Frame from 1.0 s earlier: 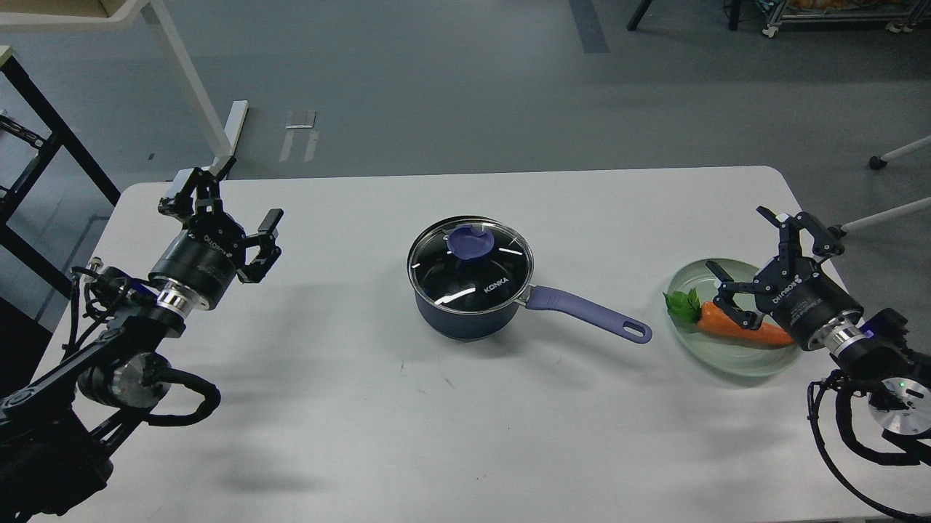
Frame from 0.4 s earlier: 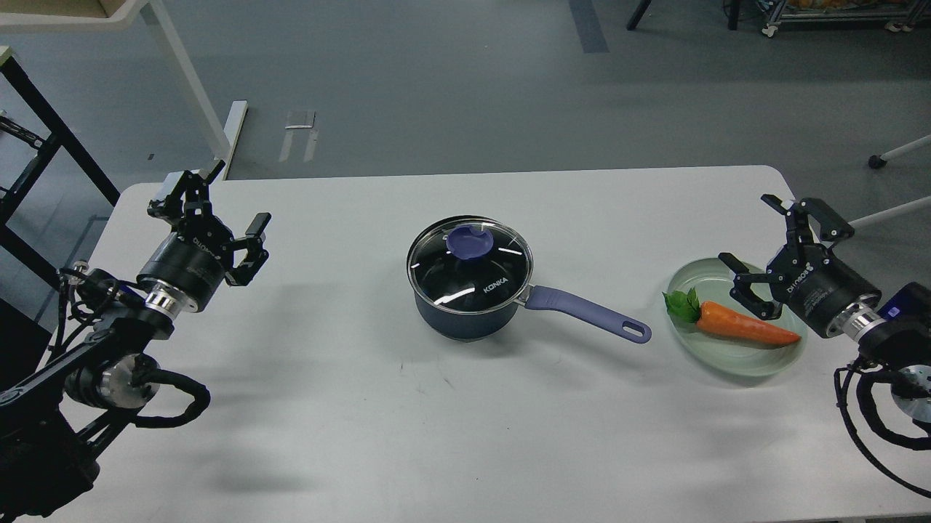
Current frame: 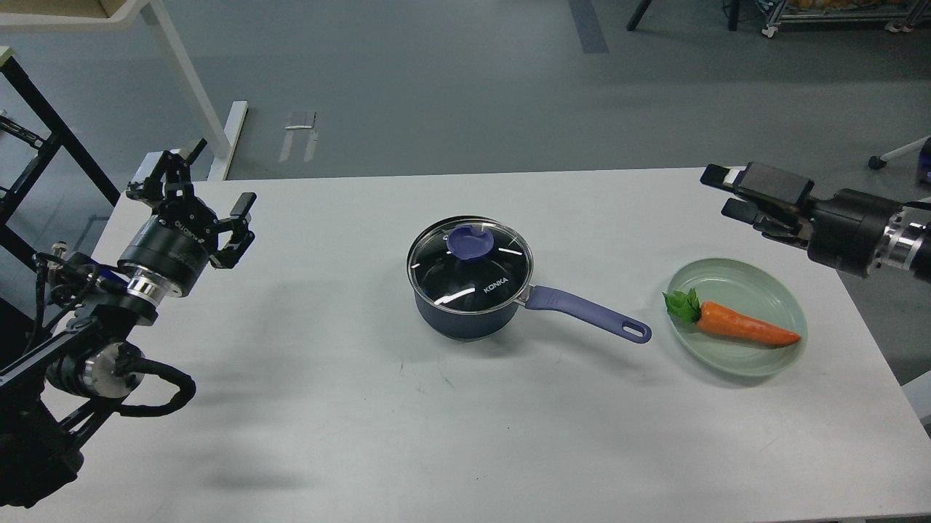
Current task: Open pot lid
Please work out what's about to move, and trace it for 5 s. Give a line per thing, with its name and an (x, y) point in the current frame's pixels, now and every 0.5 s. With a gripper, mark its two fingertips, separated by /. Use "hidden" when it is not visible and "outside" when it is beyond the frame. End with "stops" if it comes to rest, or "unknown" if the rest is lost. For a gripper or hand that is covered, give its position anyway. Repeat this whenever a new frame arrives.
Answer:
glass lid with blue knob: (470, 264) (470, 264) (470, 264) (470, 264) (470, 264) (470, 263) (467, 262) (464, 263) (461, 263) (461, 263) (416, 249)
robot's left gripper: (195, 142)/(243, 191) (209, 135)/(258, 184) (214, 129)/(264, 179) (216, 129)/(266, 179) (217, 127)/(267, 177) (297, 105)/(316, 156) (461, 230)/(426, 195) (505, 241)/(474, 195) (498, 260)/(468, 215) (492, 268)/(463, 225) (492, 245)/(482, 230)
robot's right gripper: (709, 169)/(724, 203) (626, 276)/(660, 245) (596, 318)/(617, 284) (586, 335)/(600, 308) (584, 331)/(593, 314) (584, 330)/(593, 315) (581, 328)/(589, 313) (578, 329)/(586, 314) stops

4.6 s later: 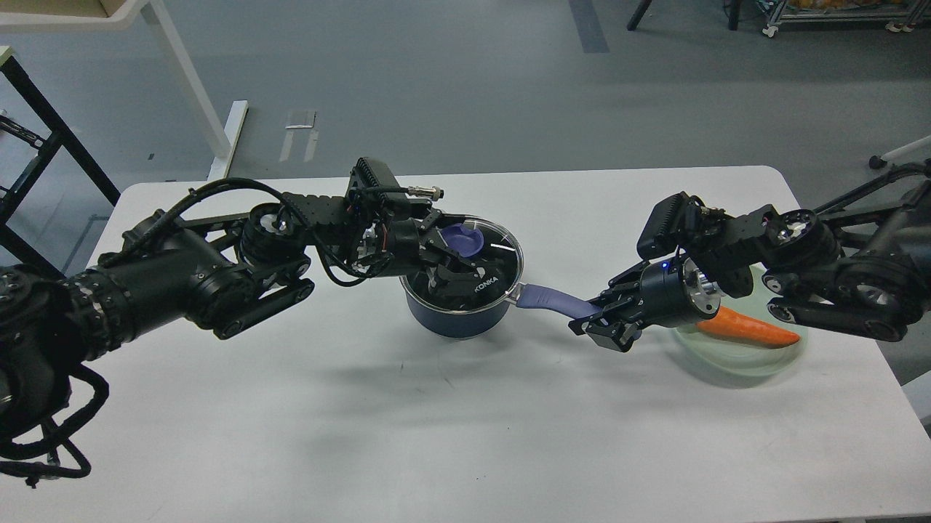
glass lid with blue knob: (461, 263) (397, 244) (333, 224) (245, 274) (226, 319) (223, 329) stops
robot's left gripper: (492, 262)/(470, 230) (498, 228)/(488, 212) (388, 184)/(376, 165) (255, 283)/(243, 266) (243, 308)/(230, 288) (241, 323)/(214, 284) (250, 273)/(210, 233) (202, 77)/(205, 131) (178, 72)/(206, 132) (163, 79)/(203, 137) (199, 93)/(240, 149)
robot's right gripper: (574, 329)/(582, 313) (574, 329)/(582, 313) (575, 327)/(583, 310) (575, 326)/(584, 310) (578, 328)/(587, 311) (578, 328)/(587, 311) (580, 328)/(589, 310) (579, 331)/(594, 303) (582, 238)/(618, 211) (753, 41)/(736, 102) (763, 128)/(718, 183)

